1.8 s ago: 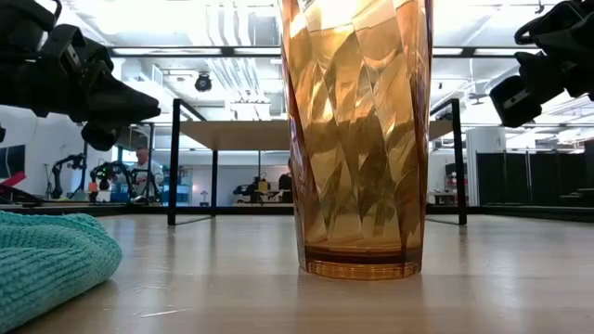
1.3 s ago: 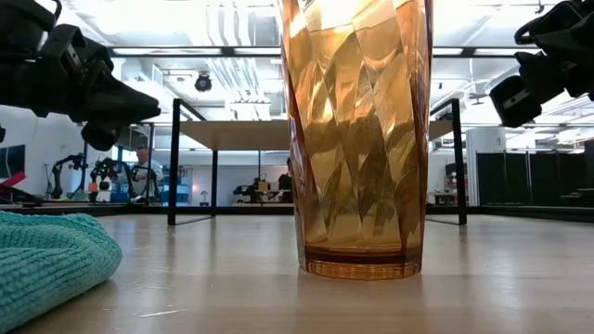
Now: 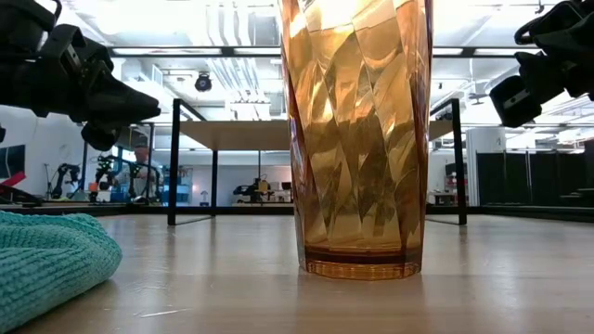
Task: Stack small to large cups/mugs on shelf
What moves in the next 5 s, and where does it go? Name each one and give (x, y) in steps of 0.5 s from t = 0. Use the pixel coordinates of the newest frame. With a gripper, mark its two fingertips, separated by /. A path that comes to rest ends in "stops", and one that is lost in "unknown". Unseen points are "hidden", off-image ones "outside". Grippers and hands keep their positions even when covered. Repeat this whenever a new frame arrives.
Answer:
robot's left gripper: (157, 116)/(155, 110) (157, 116)/(155, 110) (158, 112)/(156, 106) (155, 46)/(151, 37) outside outside outside outside outside outside outside
robot's right gripper: (527, 38)/(513, 50) (492, 57)/(483, 67) (455, 85)/(455, 95) outside outside outside outside outside outside outside outside

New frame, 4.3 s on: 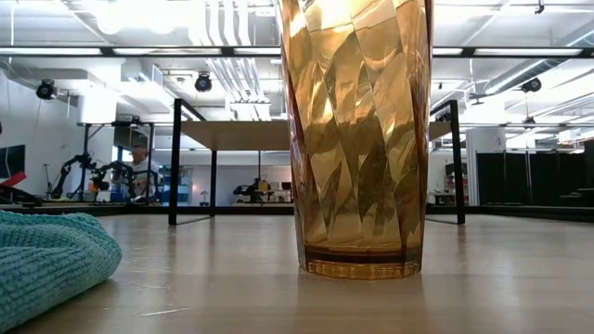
robot's left gripper: outside outside outside outside outside outside outside outside (310, 11)/(313, 4) (332, 40)/(336, 34) (344, 54)/(347, 47)
robot's right gripper: outside outside outside outside outside outside (509, 22)/(509, 22) (432, 53)/(432, 53) (391, 65)/(391, 65) (403, 74)/(403, 74) (405, 82)/(405, 82)

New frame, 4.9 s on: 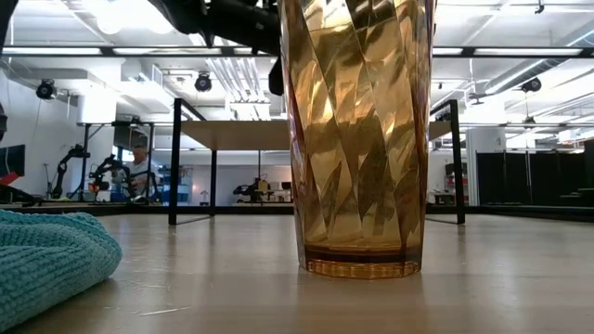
robot's left gripper: (344, 54)/(347, 47) (348, 50)/(351, 43) (367, 71)/(370, 64) (381, 69)/(384, 62) (380, 71)/(383, 64) (380, 69)/(383, 62) (380, 70)/(383, 64) (352, 49)/(355, 41) outside outside outside
robot's right gripper: (406, 82)/(406, 82) (405, 82)/(405, 82) (405, 82)/(405, 82) (403, 82)/(403, 82) (397, 83)/(397, 83) (391, 84)/(391, 86) (382, 83)/(382, 84) (382, 17)/(383, 23) outside outside (400, 17)/(397, 25)

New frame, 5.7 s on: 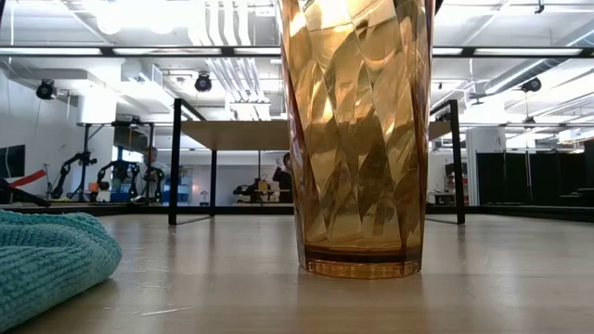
red and white patterned mug: hidden hidden hidden hidden hidden hidden hidden (2, 91) (133, 86) (242, 76) (282, 76)
robot's left gripper: outside outside outside outside outside outside outside outside (134, 44)/(134, 44) (238, 41)/(238, 41) (279, 50)/(279, 50)
robot's right gripper: (403, 41)/(399, 49) (402, 41)/(399, 48) (398, 39)/(395, 46) (398, 39)/(395, 46) (398, 39)/(395, 46) (396, 38)/(393, 45) (392, 36)/(389, 44) (390, 36)/(388, 43) (371, 0)/(370, 8) outside (358, 8)/(358, 14)

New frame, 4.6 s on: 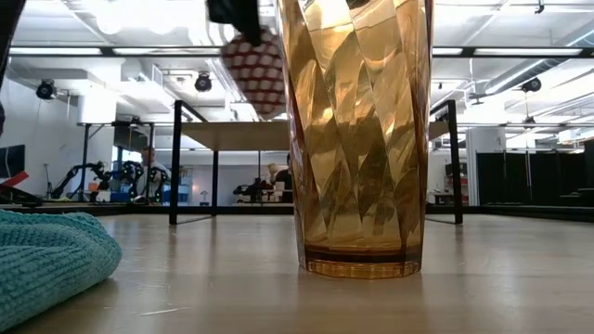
red and white patterned mug: (262, 73) (287, 77) (291, 80) (291, 79) (287, 78) (284, 79) (284, 80) (283, 81) (284, 82) (291, 84) (298, 87)
robot's left gripper: (255, 41)/(255, 41) (278, 52)/(278, 52) (278, 56)/(278, 56) (277, 54)/(277, 54) (269, 53)/(269, 53) (268, 55)/(268, 55) (269, 56)/(269, 56) (270, 55)/(270, 55) (271, 57)/(271, 57) (285, 53)/(284, 51) (278, 40)/(279, 39)
robot's right gripper: outside (354, 16)/(354, 20) (319, 12)/(322, 15) (320, 47)/(324, 49) (316, 52)/(320, 53) (314, 54)/(321, 55) (305, 51)/(312, 53) (303, 60)/(309, 62) (307, 70)/(311, 71) (313, 76)/(317, 76) (326, 84)/(330, 84)

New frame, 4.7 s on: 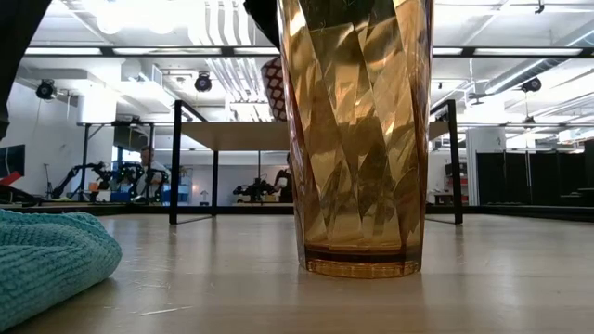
red and white patterned mug: (294, 85) (301, 88) (305, 88) (309, 88) hidden hidden hidden hidden hidden hidden hidden
robot's left gripper: (284, 52)/(284, 50) (268, 32)/(269, 30) outside outside outside (224, 2)/outside (217, 1)/outside outside outside outside outside
robot's right gripper: (315, 78)/(320, 78) (326, 84)/(330, 84) (333, 88)/(338, 89) (332, 88)/(338, 89) (328, 83)/(336, 84) (317, 46)/(324, 51) outside outside/(408, 1) outside outside outside

